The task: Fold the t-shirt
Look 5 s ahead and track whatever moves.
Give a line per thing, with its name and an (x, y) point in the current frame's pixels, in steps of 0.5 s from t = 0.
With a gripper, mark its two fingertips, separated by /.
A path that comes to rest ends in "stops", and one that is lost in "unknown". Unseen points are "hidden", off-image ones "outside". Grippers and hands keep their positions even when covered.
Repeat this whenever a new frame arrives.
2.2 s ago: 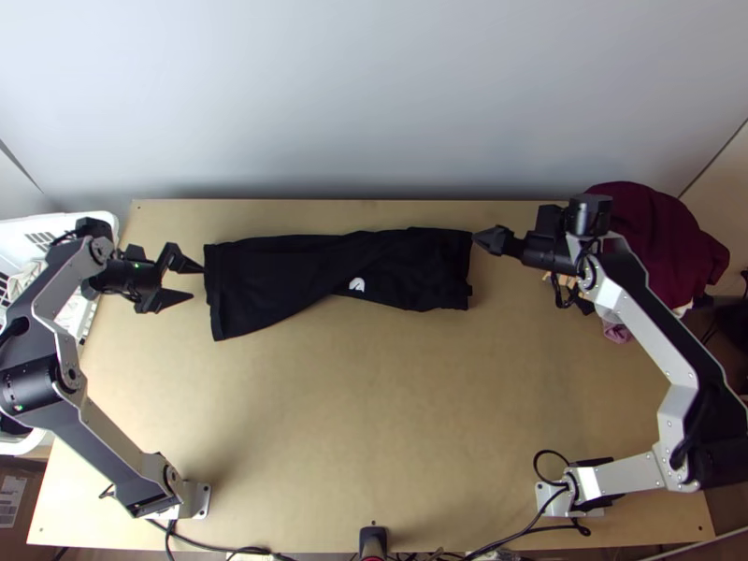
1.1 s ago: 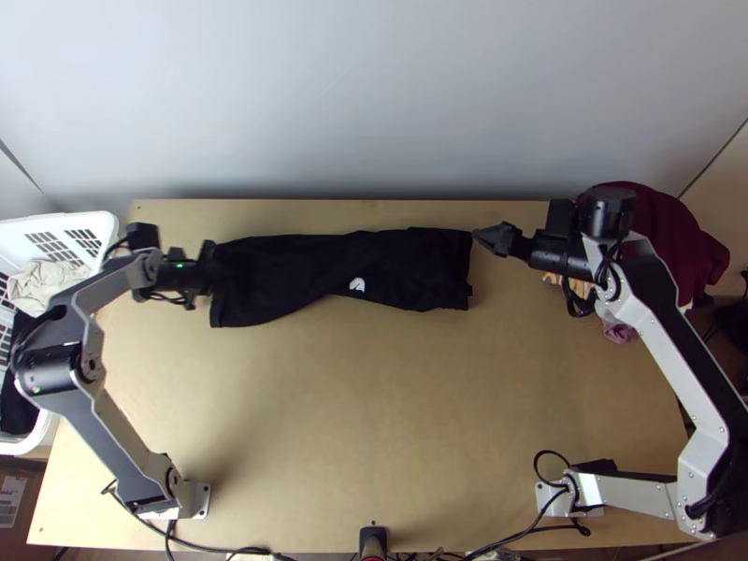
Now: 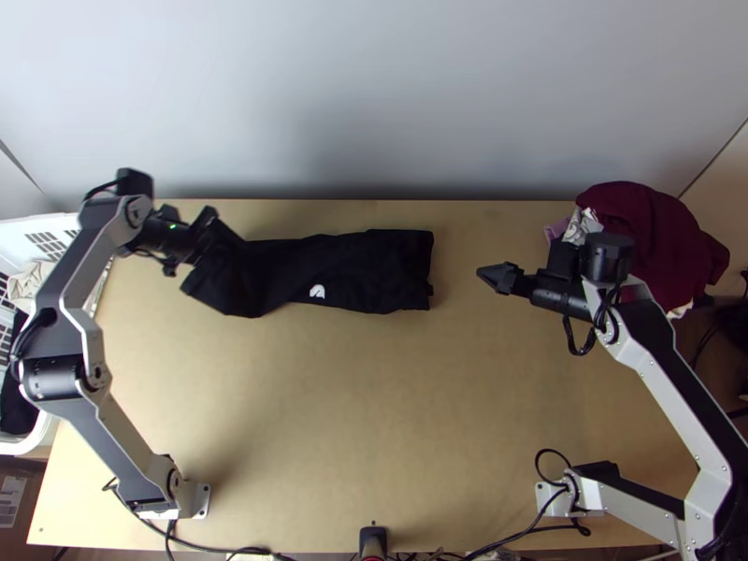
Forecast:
black t-shirt: (310, 270) (336, 269) (362, 268) (377, 266) (383, 263) (386, 262) (382, 264) (382, 264) (382, 264) (380, 264) (358, 259)
robot's left gripper: (233, 252)/(234, 251) (317, 230)/(317, 230) (395, 249)/(395, 249) (410, 234)/(434, 212) (449, 220)/(473, 198) (446, 253)/(473, 237) (376, 246)/(405, 237) (292, 239)/(323, 226) (227, 243)/(257, 223) (199, 260)/(228, 238) (184, 274)/(210, 250)
robot's right gripper: (473, 270)/(501, 279) (471, 293)/(498, 300) (475, 311)/(501, 318) (477, 322)/(503, 329) (478, 321)/(504, 327) (483, 321)/(508, 327) (480, 310)/(505, 317) (461, 304)/(484, 315) (428, 272)/(450, 287) (400, 262)/(422, 276) (371, 265)/(383, 269)

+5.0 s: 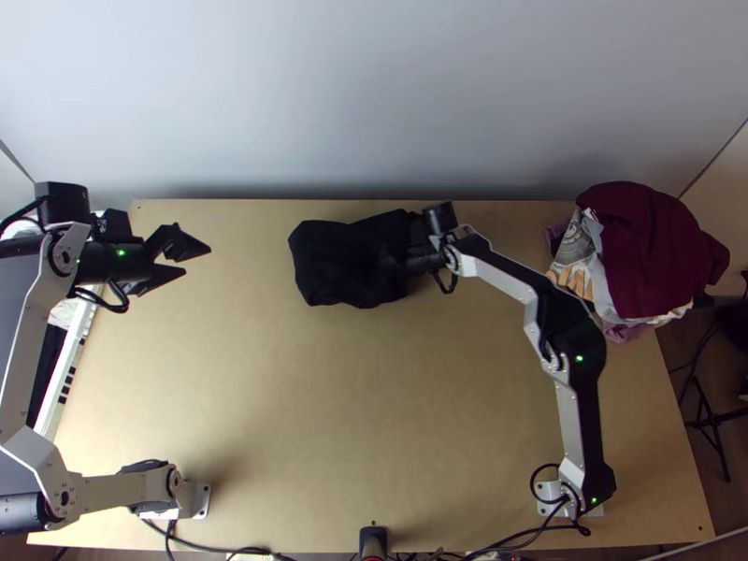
black t-shirt: (358, 259) (396, 234) (510, 172) (631, 132) (668, 164) (658, 200) (652, 213) (660, 217) (663, 220) (666, 222) (667, 224)
robot's left gripper: (184, 274)/(210, 250) (179, 286)/(202, 260) (190, 302)/(211, 278) (203, 311)/(225, 289) (205, 321)/(226, 300) (201, 326)/(222, 304) (196, 325)/(218, 304) (194, 330)/(217, 309) stops
robot's right gripper: (371, 265)/(383, 269) (398, 235)/(401, 235) (500, 157)/(503, 157) (652, 103)/(655, 105) (704, 141)/(707, 142) (651, 218)/(654, 220) (652, 251)/(655, 252) (648, 247)/(667, 257) (637, 244)/(675, 262) (620, 269)/(659, 285) (599, 301)/(640, 314)

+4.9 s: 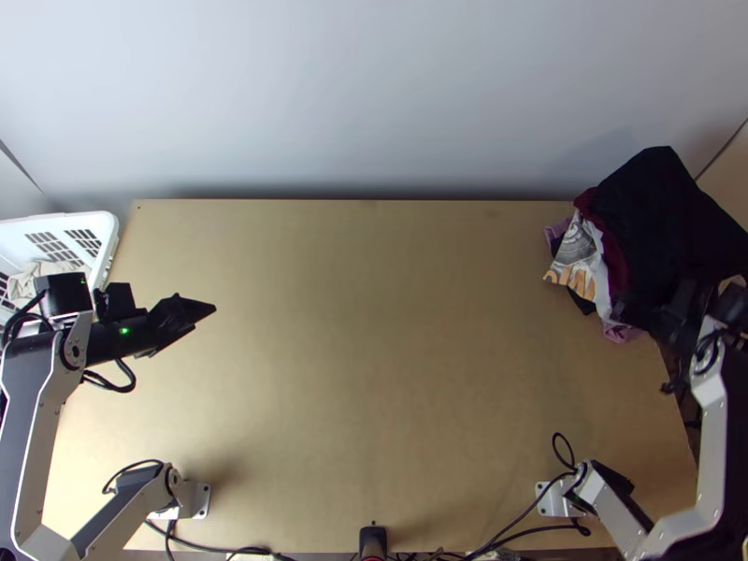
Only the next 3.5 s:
robot's left gripper: (194, 328)/(216, 309) (181, 328)/(206, 314) (156, 302)/(187, 297) (140, 307)/(176, 306) (161, 326)/(198, 330) (178, 341)/(213, 347) (187, 344)/(222, 351) (187, 344)/(222, 351)
robot's right gripper: (607, 295)/(648, 309) (569, 308)/(609, 316) (554, 285)/(597, 285) (541, 310)/(590, 301) (534, 323)/(582, 313) (533, 341)/(578, 334) (528, 349)/(573, 343) (528, 350)/(572, 343)

